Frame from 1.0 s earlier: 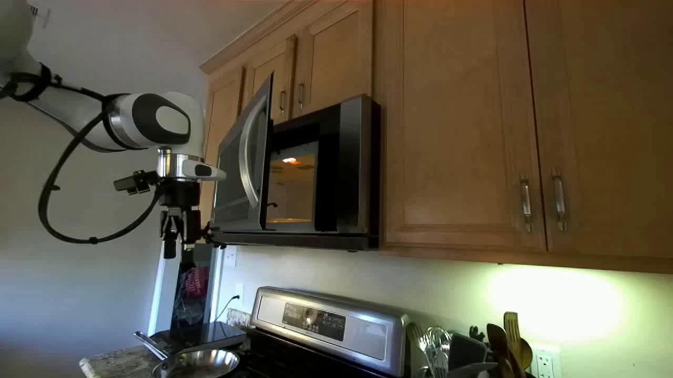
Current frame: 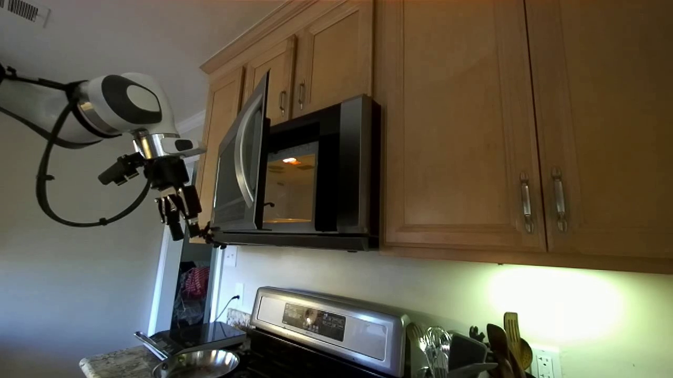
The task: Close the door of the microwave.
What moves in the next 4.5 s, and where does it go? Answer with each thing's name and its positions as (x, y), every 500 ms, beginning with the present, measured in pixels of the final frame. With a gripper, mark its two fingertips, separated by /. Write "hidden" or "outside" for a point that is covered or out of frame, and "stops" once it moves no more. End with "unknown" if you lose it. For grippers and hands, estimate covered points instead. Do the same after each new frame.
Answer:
stainless steel microwave door: (239, 169) (239, 169) (242, 170) (254, 172) (268, 175) (278, 177) stops
black robot gripper: (179, 239)/(196, 235) (208, 210)/(215, 206) (236, 191)/(238, 188) (262, 193)/(263, 189) (288, 194)/(288, 190) (309, 195)/(310, 191) (310, 200)/(312, 195) (266, 206)/(275, 202) (221, 212)/(238, 210) (186, 217)/(209, 215)

